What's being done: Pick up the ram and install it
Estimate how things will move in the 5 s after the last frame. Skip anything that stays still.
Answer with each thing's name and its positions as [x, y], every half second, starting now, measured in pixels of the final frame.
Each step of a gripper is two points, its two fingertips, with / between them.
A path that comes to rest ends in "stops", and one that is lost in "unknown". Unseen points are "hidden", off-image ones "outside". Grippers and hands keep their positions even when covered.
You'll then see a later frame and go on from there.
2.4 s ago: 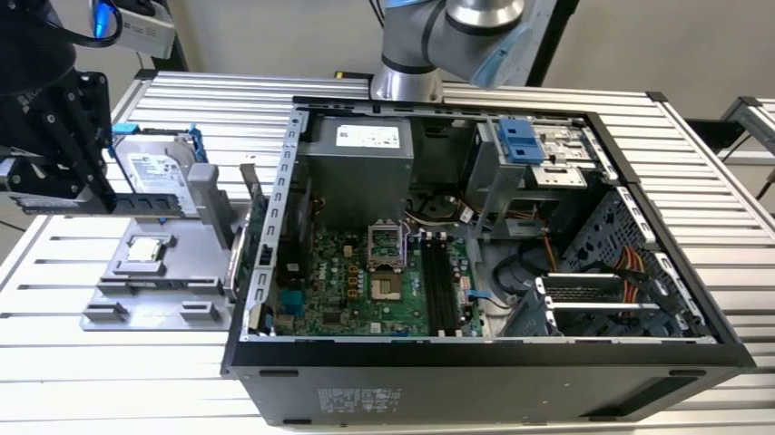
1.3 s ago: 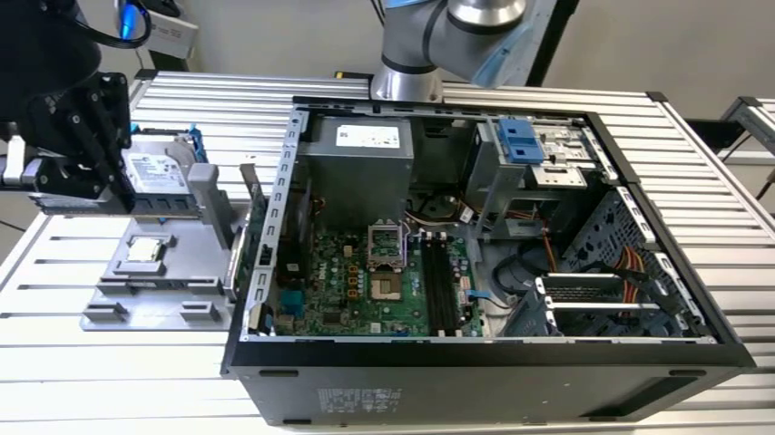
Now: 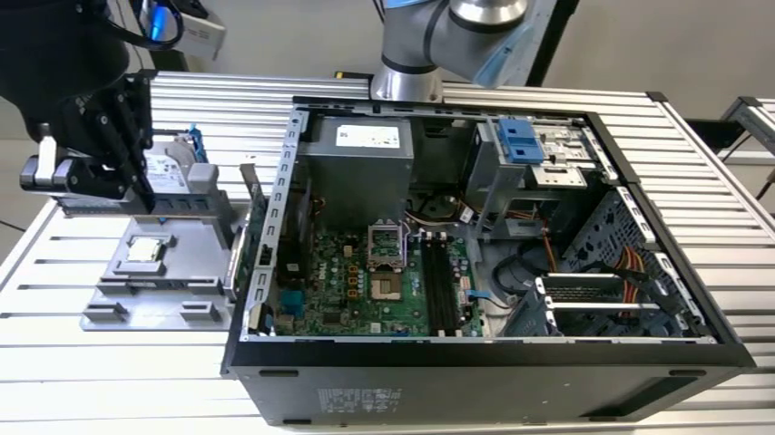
RAM stick: [139, 204] [145, 204] [151, 204] [157, 205] [163, 205] [170, 205] [176, 205] [181, 205] [181, 205] [188, 205] [196, 205]
gripper: [142, 206]/[142, 206] [148, 206]/[148, 206] [155, 206]/[155, 206] [161, 206]/[161, 206] [168, 206]/[168, 206] [174, 206]/[174, 206] [180, 207]/[180, 207] [182, 207]/[182, 207] [183, 207]/[183, 207] [187, 207]/[187, 207] [200, 207]/[200, 207]

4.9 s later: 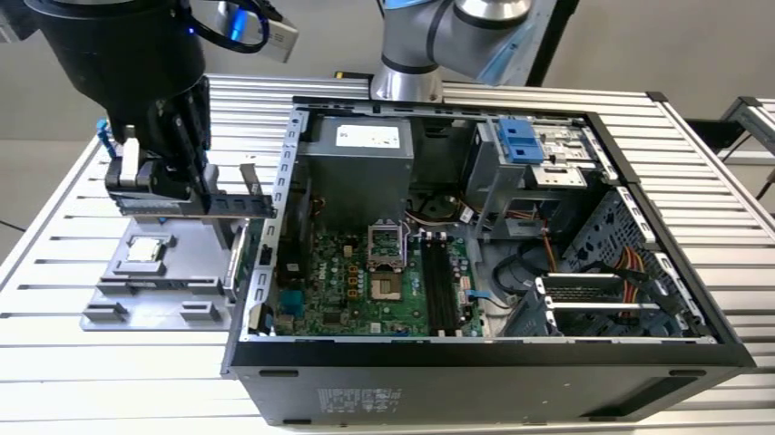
RAM stick: [195, 205] [200, 205] [205, 205] [211, 205] [219, 205] [227, 205] [234, 205] [242, 205] [249, 205] [256, 205] [264, 205]
gripper: [199, 207]/[199, 207] [205, 207]/[205, 207] [212, 207]/[212, 207] [220, 207]/[220, 207] [227, 207]/[227, 207] [234, 207]/[234, 207] [241, 207]/[241, 207] [249, 207]/[249, 207] [256, 207]/[256, 207] [263, 207]/[263, 207] [270, 208]/[270, 208]

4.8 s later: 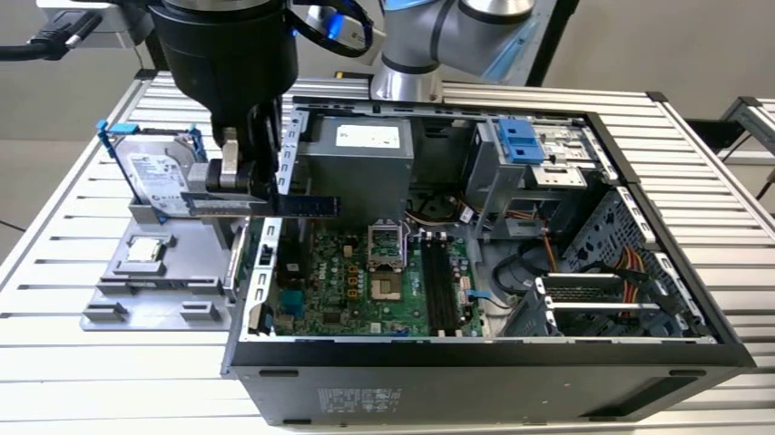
RAM stick: [260, 205] [269, 205] [276, 205] [283, 205] [291, 205] [299, 205] [306, 205] [313, 205] [322, 205] [330, 205] [337, 205]
gripper: [267, 208]/[267, 208] [275, 208]/[275, 208] [282, 208]/[282, 208] [290, 208]/[290, 208] [297, 208]/[297, 208] [304, 208]/[304, 208] [310, 208]/[310, 208] [317, 208]/[317, 208] [326, 208]/[326, 208] [334, 208]/[334, 208] [341, 208]/[341, 208]

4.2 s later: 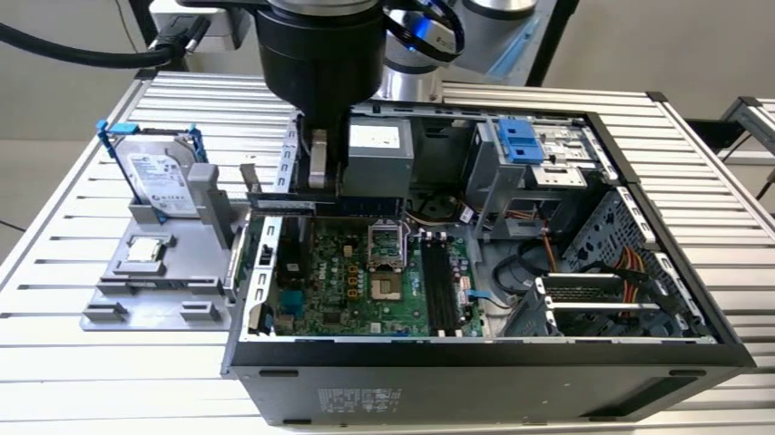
RAM stick: [326, 205] [333, 205] [340, 205] [347, 205] [354, 205] [361, 205] [369, 205] [376, 205] [384, 205] [392, 205] [400, 205]
gripper: [329, 208]/[329, 208] [337, 208]/[337, 208] [345, 209]/[345, 209] [352, 209]/[352, 209] [359, 209]/[359, 209] [366, 209]/[366, 209] [373, 209]/[373, 209] [379, 209]/[379, 209] [387, 209]/[387, 209] [395, 209]/[395, 209] [403, 209]/[403, 209]

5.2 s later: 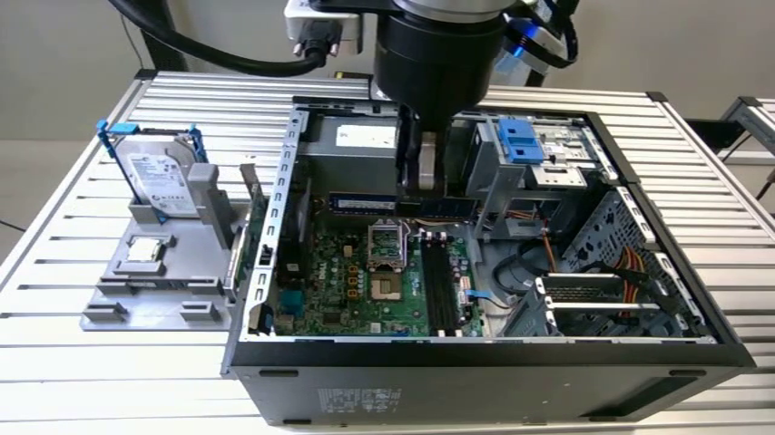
RAM stick: [403, 205] [410, 206] [416, 206] [422, 206] [429, 207] [437, 207] [446, 206] [455, 205] [464, 206] [473, 207] [481, 206]
gripper: [406, 209]/[406, 209] [413, 209]/[413, 209] [419, 209]/[419, 209] [424, 209]/[424, 209] [429, 209]/[429, 209] [439, 210]/[439, 210] [447, 210]/[447, 210] [455, 210]/[455, 210] [463, 210]/[463, 210] [473, 210]/[473, 210] [481, 210]/[481, 210]

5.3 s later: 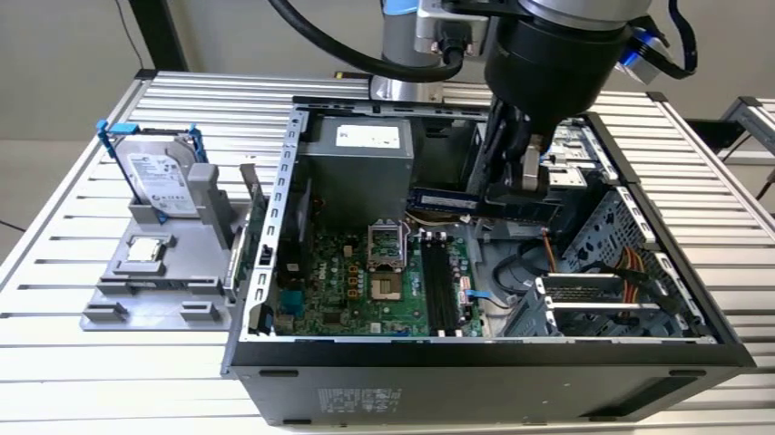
RAM stick: [486, 205] [492, 205] [499, 205] [504, 204] [503, 203] [503, 202] [502, 200] [500, 196] [499, 193] [497, 190] [495, 186]
gripper: [486, 210]/[486, 210] [493, 210]/[493, 210] [499, 210]/[499, 210] [503, 210]/[503, 210] [503, 210]/[503, 210] [503, 209]/[503, 209] [500, 203]/[500, 203] [499, 198]/[499, 198] [499, 198]/[499, 198] [497, 195]/[497, 195] [495, 188]/[495, 188]

